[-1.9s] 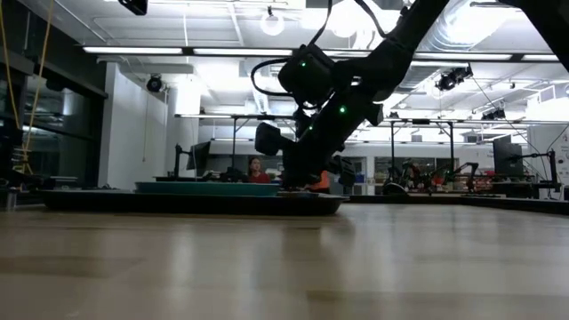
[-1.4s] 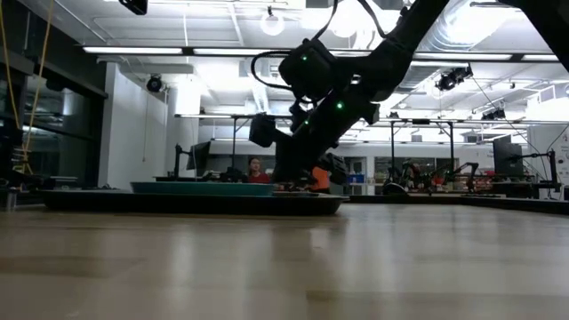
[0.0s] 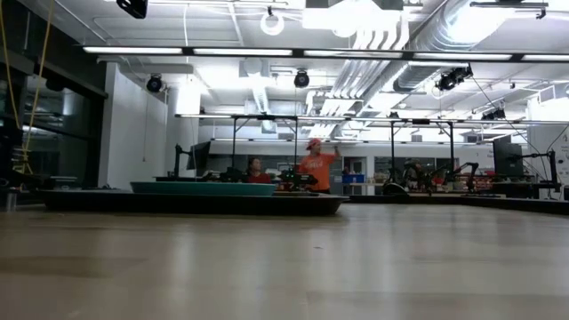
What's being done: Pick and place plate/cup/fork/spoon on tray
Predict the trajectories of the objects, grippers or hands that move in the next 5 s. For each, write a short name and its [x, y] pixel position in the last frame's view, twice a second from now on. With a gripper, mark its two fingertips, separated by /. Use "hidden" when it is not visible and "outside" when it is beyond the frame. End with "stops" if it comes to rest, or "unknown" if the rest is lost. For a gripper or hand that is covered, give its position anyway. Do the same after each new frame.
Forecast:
metal spoon with wooden handle: hidden hidden hidden hidden [547, 207] [513, 210] [488, 216] [486, 225] [483, 224] [481, 224] [445, 190]
right gripper: outside outside outside outside outside outside [480, 211]/[487, 208] [472, 222]/[482, 220] [447, 224]/[464, 222] [423, 227]/[446, 224] [379, 190]/[392, 188]

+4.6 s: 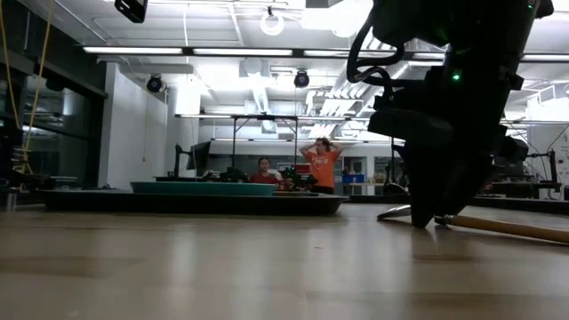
metal spoon with wooden handle: [480, 224] [433, 178] [296, 102] [264, 88] [261, 86] [257, 81] [254, 74] [250, 67] [247, 74] [244, 90] [241, 107]
right gripper: [418, 228]/[443, 224] [366, 178]/[376, 176] [255, 94]/[253, 83] [230, 79]/[226, 65] [227, 78]/[223, 64] [232, 80]/[226, 63] [241, 85]/[234, 63] [251, 90]/[241, 62] [250, 97]/[240, 71] [242, 105]/[234, 85] [235, 113]/[227, 99]
left gripper: outside outside [158, 36]/[166, 11] [192, 61]/[178, 66] [208, 50]/[188, 71] [209, 42]/[193, 64] [205, 45]/[194, 61] [201, 47]/[195, 58] [199, 57]/[195, 66] [200, 72]/[195, 82] [200, 87]/[194, 98]

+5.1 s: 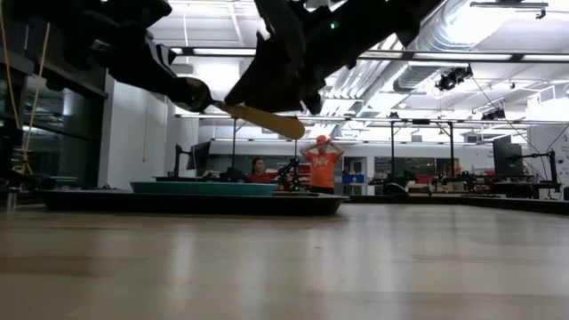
metal spoon with wooden handle: [240, 110] [242, 111] [262, 119] [283, 127] [294, 126] [332, 93] stops
right gripper: [233, 115]/[226, 101] [227, 113]/[220, 106] [250, 120]/[243, 113] [273, 128]/[266, 120] [286, 129]/[280, 123] [324, 96]/[320, 88] [328, 92]/[324, 84] stops
left gripper: [200, 90]/[194, 101] [202, 91]/[196, 101] [185, 66]/[180, 74] [169, 42]/[164, 46] [138, 12]/[135, 19] [139, 9]/[136, 15] stops

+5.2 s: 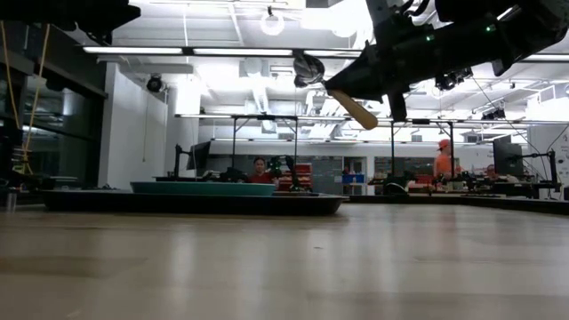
metal spoon with wooden handle: [335, 92] [311, 106] [247, 90] [221, 67] [220, 65] [222, 75] [211, 89] [204, 116] [219, 134] [229, 136] [248, 124]
right gripper: [327, 92]/[323, 84] [305, 106]/[301, 99] [242, 90]/[238, 83] [214, 65]/[210, 57] [212, 63]/[208, 55] [214, 73]/[210, 66] [220, 85]/[213, 74] [217, 90]/[205, 72] [216, 89]/[201, 73] [219, 91]/[209, 79] [236, 84]/[230, 75]
left gripper: [140, 9]/[139, 15] [143, 14]/[141, 21] [143, 23]/[140, 29] [157, 37]/[164, 50] [179, 41]/[183, 60] [194, 37]/[192, 45] [185, 46]/[182, 53] [187, 65]/[182, 73] [203, 75]/[197, 84] [213, 76]/[206, 86] [199, 56]/[191, 60]

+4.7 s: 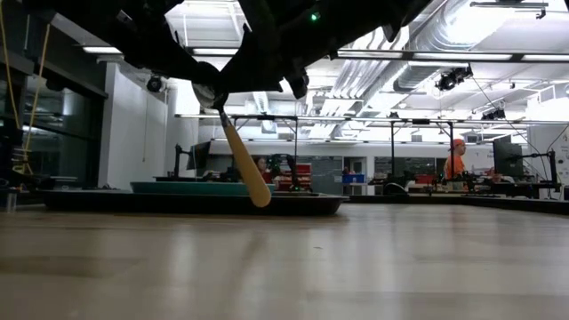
metal spoon with wooden handle: [230, 134] [260, 117] [290, 100] [335, 107] [366, 108] [353, 119] [312, 160] [293, 184] [293, 189] [292, 191] [292, 194]
right gripper: [220, 92]/[213, 82] [246, 79]/[240, 70] [273, 67]/[268, 59] [321, 76]/[316, 68] [356, 84]/[352, 77] [350, 106]/[346, 99] [311, 150]/[307, 144] [296, 179]/[292, 173] [297, 187]/[294, 182] stops
left gripper: [214, 75]/[207, 84] [188, 44]/[180, 43] [162, 13]/[154, 2] [151, 6]/[145, 3] [145, 1]/[140, 4] outside outside outside outside outside outside

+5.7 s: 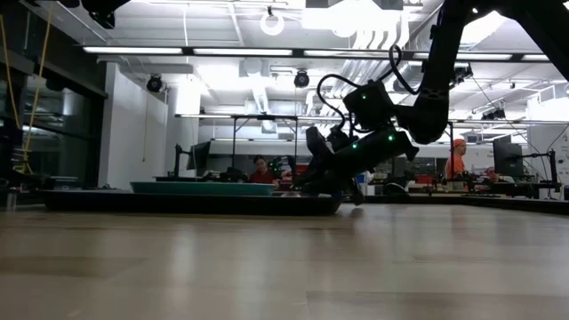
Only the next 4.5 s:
right gripper: [301, 191]/[293, 184] [299, 138]/[293, 129] [297, 84]/[293, 75] [308, 75]/[302, 68] [315, 82]/[309, 76] [317, 85]/[312, 79] [317, 87]/[312, 81] stops
left gripper: outside outside [148, 4]/[147, 10] [148, 14]/[145, 20] [148, 20]/[145, 26] outside outside outside outside outside

